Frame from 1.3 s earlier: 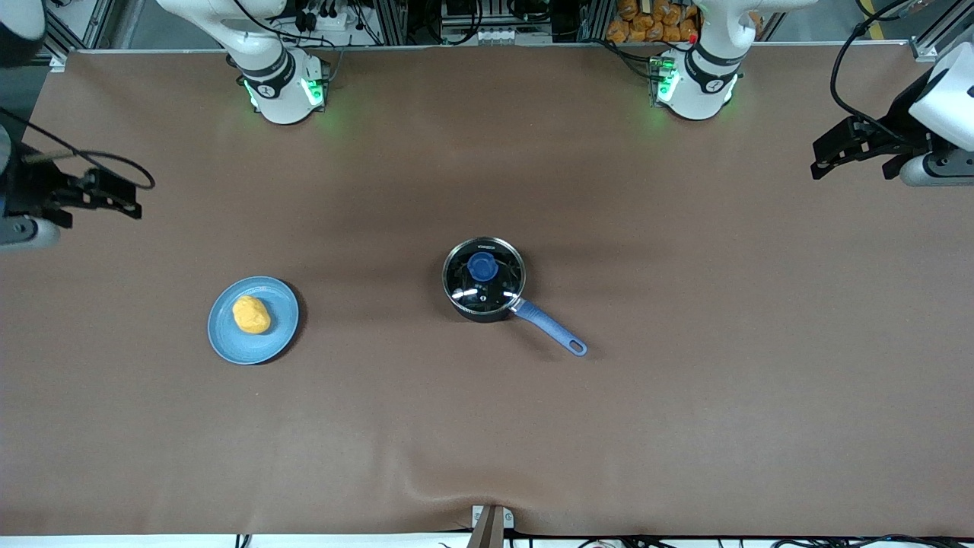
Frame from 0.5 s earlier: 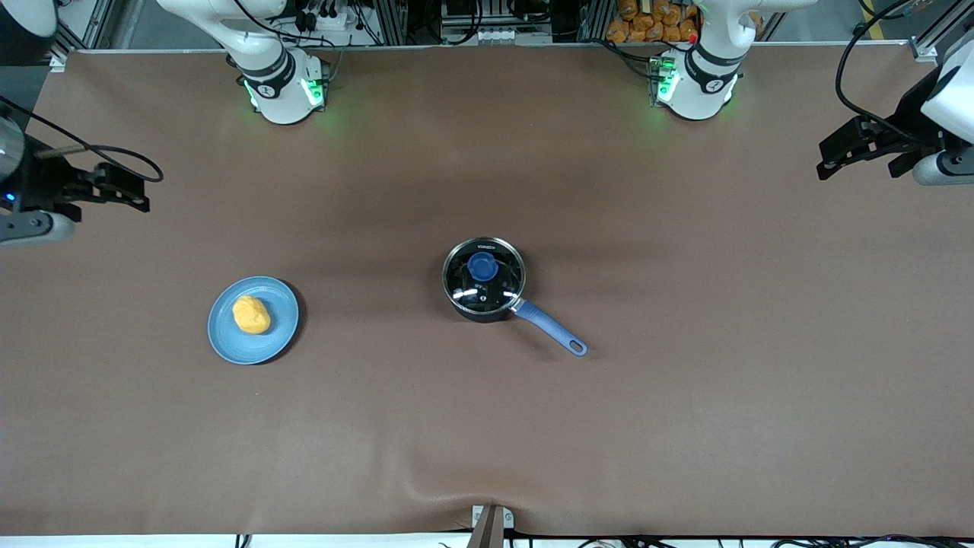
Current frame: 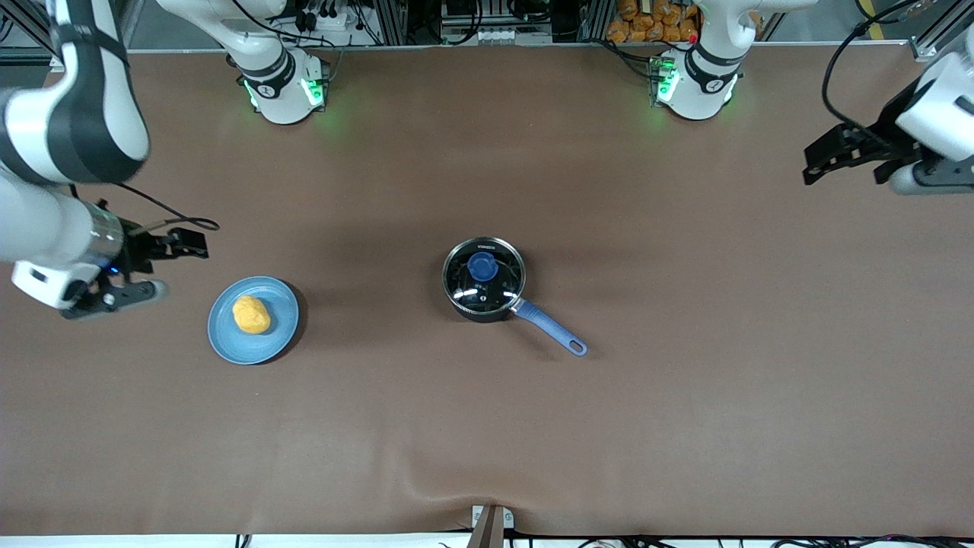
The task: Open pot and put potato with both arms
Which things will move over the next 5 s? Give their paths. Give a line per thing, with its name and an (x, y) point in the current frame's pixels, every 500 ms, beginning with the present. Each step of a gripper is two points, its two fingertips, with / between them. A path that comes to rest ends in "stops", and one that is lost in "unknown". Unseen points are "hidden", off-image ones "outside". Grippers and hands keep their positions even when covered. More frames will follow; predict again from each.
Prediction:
yellow potato: (251, 315) (251, 315) (251, 315) (251, 315) (251, 321) (249, 333) (266, 330) (286, 324) (349, 302) (422, 276) (469, 271)
glass lid with blue knob: (484, 274) (484, 274) (484, 274) (484, 274) (484, 274) (484, 274) (482, 276) (480, 278) (553, 293) (646, 312) (693, 324)
robot's left gripper: (806, 181)/(871, 179) (671, 249)/(729, 255) (554, 266)/(605, 265) (478, 270)/(523, 260) (464, 272)/(501, 250) (463, 275)/(498, 253) (467, 276)/(497, 258) (467, 276)/(491, 262) (479, 287)/(505, 272) (630, 319)/(658, 304) (708, 327)/(734, 318)
robot's right gripper: (153, 267)/(203, 252) (211, 316)/(241, 283) (234, 330)/(258, 298) (238, 328)/(261, 299) (246, 324)/(261, 305) (241, 340)/(257, 320) (249, 339)/(268, 321) (274, 325)/(297, 309) (322, 304)/(348, 292) (405, 274)/(433, 266) (472, 260)/(499, 253)

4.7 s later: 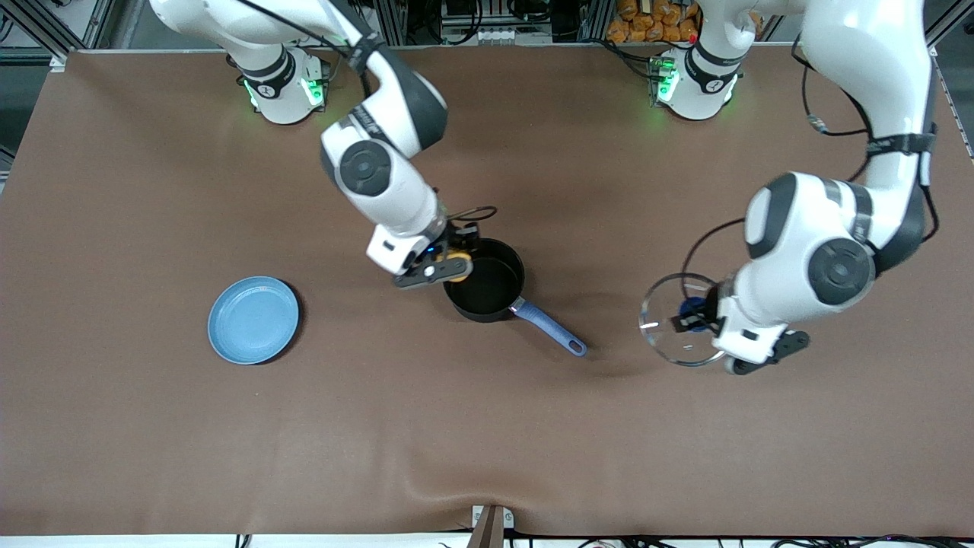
yellow potato: (453, 265) (481, 275) (490, 282) (490, 284) stops
robot's left gripper: (679, 323)/(707, 310) (703, 328)/(728, 321) (695, 323)/(719, 317) (703, 334)/(741, 324) (754, 322)/(801, 310) (786, 294)/(841, 282) (776, 250)/(836, 241) (779, 207)/(841, 199) (786, 192)/(849, 184) (804, 191)/(867, 183) (802, 190)/(865, 183)
robot's right gripper: (443, 260)/(471, 253) (477, 270)/(504, 264) (479, 280)/(504, 275) (478, 283)/(502, 278) (481, 287)/(505, 282) (474, 293)/(512, 285) (443, 288)/(486, 280) (321, 294)/(370, 291) (216, 273)/(269, 269) (117, 219)/(176, 215) (60, 175)/(122, 172)

